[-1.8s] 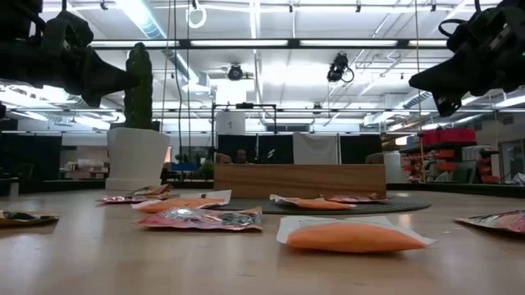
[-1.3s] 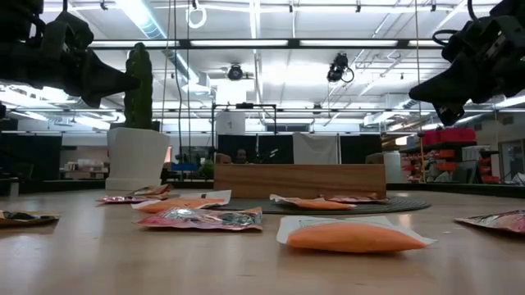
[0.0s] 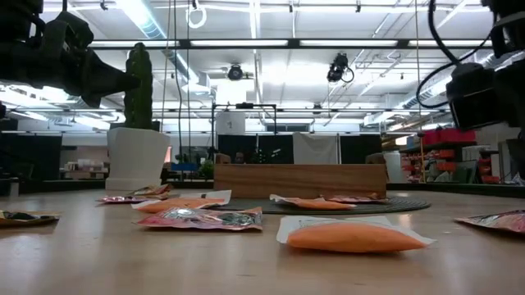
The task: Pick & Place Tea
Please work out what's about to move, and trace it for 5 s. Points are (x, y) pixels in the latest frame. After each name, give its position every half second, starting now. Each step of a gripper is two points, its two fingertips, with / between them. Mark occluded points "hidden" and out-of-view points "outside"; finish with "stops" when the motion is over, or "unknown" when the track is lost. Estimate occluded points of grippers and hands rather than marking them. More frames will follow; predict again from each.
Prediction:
yellow peach tea packet: (504, 222) (511, 220) (518, 218) (484, 202) (409, 137) (365, 117) (344, 134) (350, 148) (352, 157) (351, 162) (352, 167)
robot's right gripper: outside outside outside (515, 205)/(515, 205) (432, 107)/(432, 107) (380, 106)/(380, 106) (351, 129)/(351, 129) (361, 143)/(361, 143) (362, 144)/(362, 144) (370, 156)/(370, 156) (370, 154)/(370, 147)

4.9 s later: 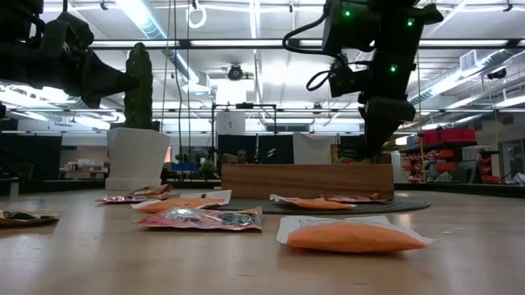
yellow peach tea packet: (351, 166) (354, 172) (353, 175) (352, 175) (351, 175) (346, 175) (342, 175) stops
orange tea packet: (354, 199) (354, 199) (354, 199) (354, 199) (352, 198) (347, 198) (339, 191) (321, 159) (303, 128) (275, 99) (254, 75)
round dark placemat: (314, 204) (314, 204) (314, 204) (313, 204) (311, 204) (306, 203) stops
robot's left gripper: (140, 85)/(140, 85) (139, 88)/(139, 87) (139, 88)/(139, 88) (139, 90)/(138, 90) (139, 91)/(138, 90) (139, 91)/(138, 90) (139, 91)/(138, 90) (137, 86)/(137, 85) (143, 74)/(142, 72) (166, 88)/(161, 72) (196, 91)/(192, 72)
robot's right gripper: (369, 156)/(368, 152) (379, 122)/(379, 117) (397, 145)/(380, 132) (403, 204)/(383, 182) (390, 202)/(373, 181) (382, 203)/(371, 190) (370, 189)/(370, 189) (341, 134)/(341, 133) (313, 88)/(313, 88) (284, 56)/(284, 56) (264, 34)/(264, 34)

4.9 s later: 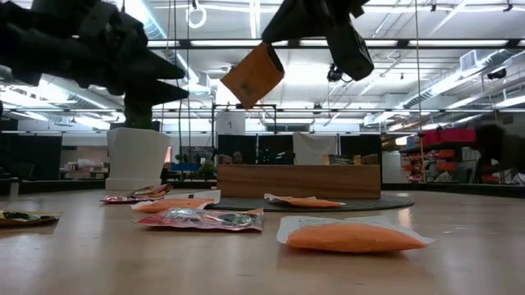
orange tea packet: (253, 75) (258, 75) (253, 81) (262, 76) (260, 91) (259, 94) (256, 94) (258, 88) (263, 51) (265, 51) (278, 70)
robot's left gripper: (189, 94)/(185, 75) (220, 76)/(214, 60) (234, 78)/(232, 66) (245, 92)/(245, 87) (231, 121)/(228, 122) (241, 102)/(239, 101) (241, 100)/(241, 100) (243, 93)/(242, 93) (248, 61)/(247, 61) (248, 60)/(248, 60) (244, 74)/(242, 74)
robot's right gripper: (265, 38)/(265, 38) (265, 38)/(265, 38) (259, 42)/(259, 42) (256, 43)/(256, 43) (263, 55)/(263, 55) (261, 56)/(261, 56) (255, 57)/(255, 57) (297, 66)/(295, 60) (293, 44)/(291, 40) (276, 37)/(275, 37) (289, 55)/(289, 55)

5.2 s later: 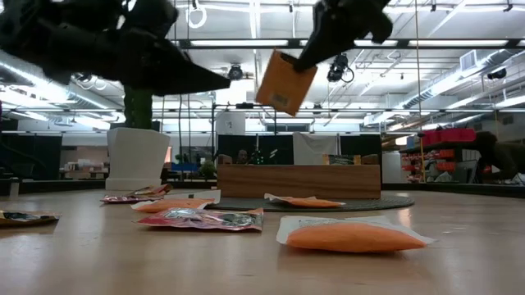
orange tea packet: (286, 83) (295, 112) (302, 135) (301, 153) (299, 168) (299, 173) stops
robot's left gripper: (228, 83)/(227, 83) (197, 93)/(195, 93) (187, 85)/(184, 83) (188, 81)/(185, 80) (188, 81)/(185, 79) (188, 84)/(185, 83) (181, 130)/(182, 130) (181, 129)/(182, 129) (175, 130)/(173, 125) (124, 135)/(123, 131) (3, 161)/(2, 159)
robot's right gripper: (297, 72)/(297, 72) (305, 112)/(305, 112) (308, 120)/(308, 120) (305, 143)/(305, 143) (303, 155)/(302, 155) (304, 142)/(303, 141) (285, 112)/(282, 111) (274, 103)/(270, 103) (310, 46)/(307, 47) (339, 57)/(335, 60) (353, 52)/(347, 55)

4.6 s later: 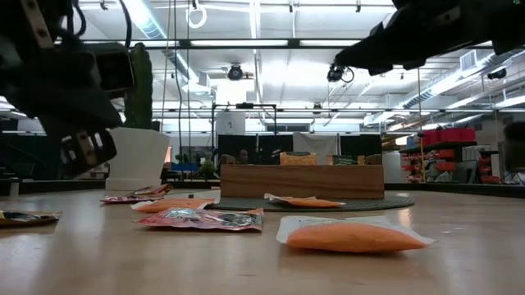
yellow and red tea packet: (11, 219) (11, 219) (11, 219) (11, 219) (22, 217) (38, 213) (74, 181) (164, 126) (242, 79) (266, 54) (268, 51)
robot's left gripper: (113, 122)/(112, 121) outside outside outside outside (1, 192)/(1, 192) (54, 159)/(54, 159) (136, 114)/(136, 114) (220, 68)/(220, 68) (241, 54)/(241, 54) (241, 53)/(241, 53)
robot's right gripper: (343, 55)/(338, 59) (357, 55)/(350, 58) (368, 58)/(360, 62) (368, 53)/(360, 56) (368, 52)/(360, 55) (368, 52)/(360, 55) (365, 46)/(357, 49) (352, 32)/(344, 41) (330, 28)/(323, 52) (306, 35)/(305, 54) (290, 37)/(291, 54)

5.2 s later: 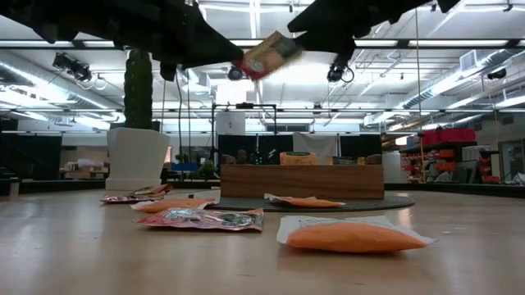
yellow and red tea packet: (267, 56) (269, 56) (295, 66) (321, 75) (347, 85) (350, 108) (352, 130) (347, 147) (342, 162) (344, 171) (344, 171)
robot's left gripper: (241, 54)/(241, 54) (242, 50)/(242, 50) (244, 43)/(244, 43) (242, 39)/(244, 36) (232, 67)/(234, 64) outside outside (167, 35)/(164, 30) stops
robot's right gripper: (289, 29)/(290, 46) (290, 30)/(291, 48) (289, 41)/(289, 49) (308, 56)/(308, 56) (353, 73)/(353, 73) (352, 112)/(352, 112) (355, 115)/(355, 115) (351, 141)/(351, 141) (343, 145)/(342, 144) (346, 130)/(342, 128) (326, 83)/(317, 86)

